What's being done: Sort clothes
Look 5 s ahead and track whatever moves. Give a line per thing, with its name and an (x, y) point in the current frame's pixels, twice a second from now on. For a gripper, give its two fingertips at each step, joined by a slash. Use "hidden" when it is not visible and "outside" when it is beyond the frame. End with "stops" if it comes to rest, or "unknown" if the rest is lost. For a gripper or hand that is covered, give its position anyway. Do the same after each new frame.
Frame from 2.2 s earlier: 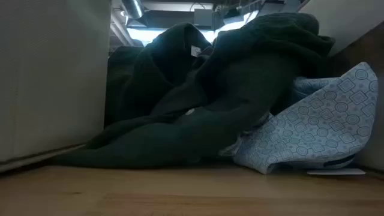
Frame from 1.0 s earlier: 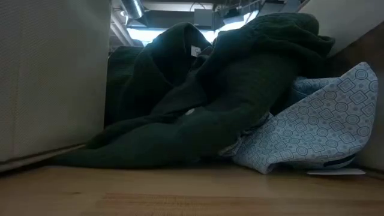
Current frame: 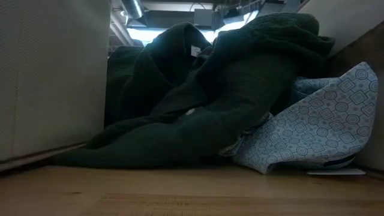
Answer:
robot gripper: outside outside (268, 26)/(293, 27) (258, 48)/(288, 48) (252, 69)/(282, 69) (255, 90)/(273, 90) (258, 90)/(270, 90) (261, 90)/(267, 90) outside outside outside

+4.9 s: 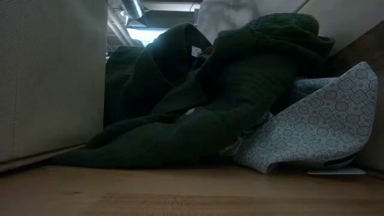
light gray garment: (245, 24) (256, 14) (263, 10) (272, 9) (280, 8) (287, 8) (293, 8) (296, 8) hidden hidden hidden

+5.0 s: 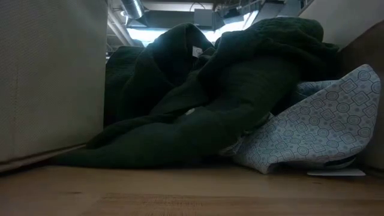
robot gripper: outside outside outside outside outside outside outside outside outside (273, 30)/(293, 37) (269, 68)/(295, 70)

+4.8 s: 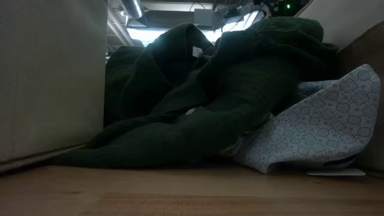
robot gripper: (267, 60)/(294, 63) (273, 79)/(296, 80) (277, 93)/(296, 93) (281, 96)/(292, 96) (283, 93)/(288, 93) (279, 80)/(285, 80) (272, 57)/(277, 57) (269, 15)/(274, 15) outside outside outside

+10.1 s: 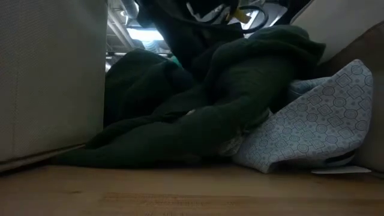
dark green shirt: (197, 94) (190, 88) (170, 59) (153, 44) (136, 26) (119, 9) hidden hidden hidden hidden hidden
light blue patterned gown: (276, 126) (264, 125) (262, 124) stops
fabric bin with brown handle: (346, 84) (341, 85) stops

